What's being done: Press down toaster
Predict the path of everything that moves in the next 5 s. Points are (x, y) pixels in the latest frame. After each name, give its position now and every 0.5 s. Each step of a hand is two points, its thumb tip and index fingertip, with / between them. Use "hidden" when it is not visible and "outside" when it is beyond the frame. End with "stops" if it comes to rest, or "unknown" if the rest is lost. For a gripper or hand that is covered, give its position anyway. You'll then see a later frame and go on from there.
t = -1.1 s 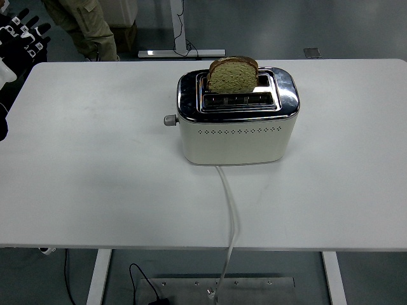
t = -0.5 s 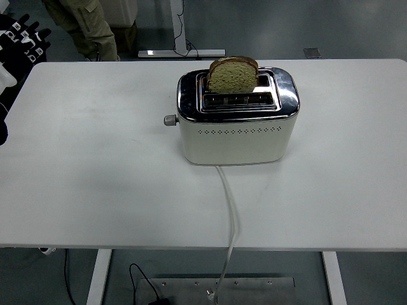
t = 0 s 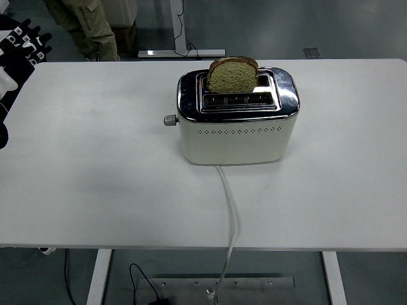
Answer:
black and white robot hand: (34, 49)/(51, 36) (46, 47)/(62, 35) (74, 26)/(65, 10) (96, 42)/(92, 7) (109, 95)/(128, 35) (109, 138)/(143, 80) (117, 157)/(152, 104) (128, 160)/(158, 109) (137, 161)/(165, 112) stops

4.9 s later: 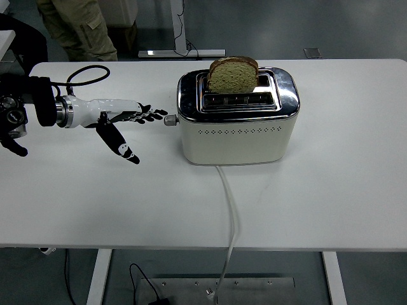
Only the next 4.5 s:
gray toaster lever: (170, 120) (170, 120) (172, 123) (173, 128) (174, 132) (175, 136) (172, 127) (171, 121) stops
slice of bread: (233, 79) (233, 79) (233, 81) (233, 88) (234, 93) (234, 95) (237, 85) (239, 79) stops
black and white robot hand: (139, 163)/(167, 114) (140, 165)/(169, 116) (143, 167)/(172, 119) (145, 173)/(173, 125) (148, 177)/(174, 130) (145, 181)/(171, 134) (129, 180)/(154, 134) (105, 125)/(123, 77) (97, 12)/(105, 0) outside
human hand: outside outside outside outside outside outside (22, 12)/(22, 21) (22, 9)/(25, 15) (97, 1)/(93, 6) (89, 5)/(86, 11)

